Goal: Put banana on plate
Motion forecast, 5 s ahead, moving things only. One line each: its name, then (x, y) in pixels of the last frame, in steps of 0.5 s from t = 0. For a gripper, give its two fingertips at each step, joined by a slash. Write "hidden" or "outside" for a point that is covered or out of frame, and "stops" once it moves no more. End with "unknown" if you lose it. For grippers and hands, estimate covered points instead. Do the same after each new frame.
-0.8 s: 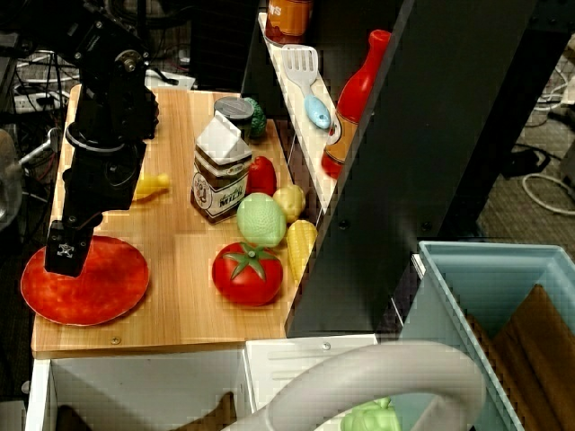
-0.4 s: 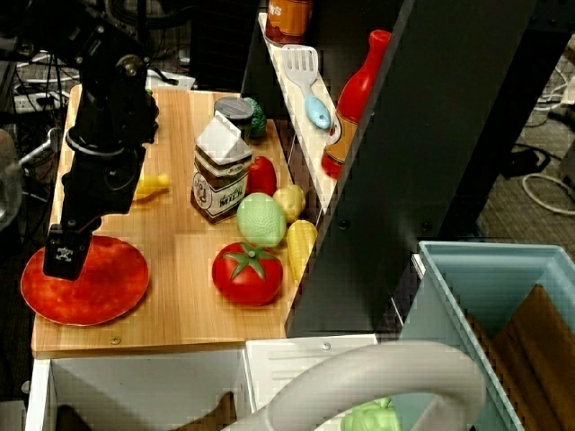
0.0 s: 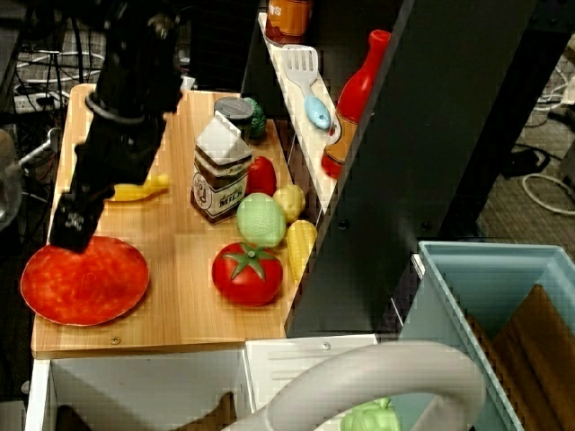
yellow toy banana: (118, 184) (118, 184) (118, 184) (118, 184) (118, 184) (118, 186) (120, 189) (124, 178) (122, 158) (85, 173) (34, 212)
black robot gripper: (67, 248)/(84, 200) (82, 219)/(98, 176) (97, 190)/(111, 151) (112, 161)/(124, 126) (105, 167)/(117, 133) (98, 187)/(110, 152) (112, 209)/(122, 173) (126, 204)/(134, 171) (125, 185)/(135, 153) (85, 201)/(97, 167) (25, 242)/(41, 205)

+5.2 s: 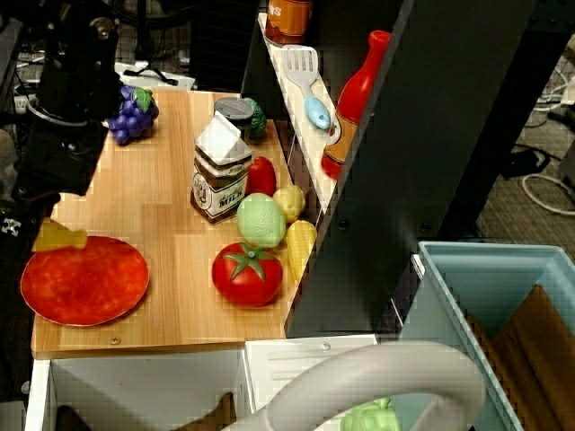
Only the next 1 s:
yellow toy banana: (18, 229) (53, 243) (89, 258)
black robot gripper: (4, 258)/(22, 221) (44, 276)/(61, 238) (84, 294)/(99, 254)

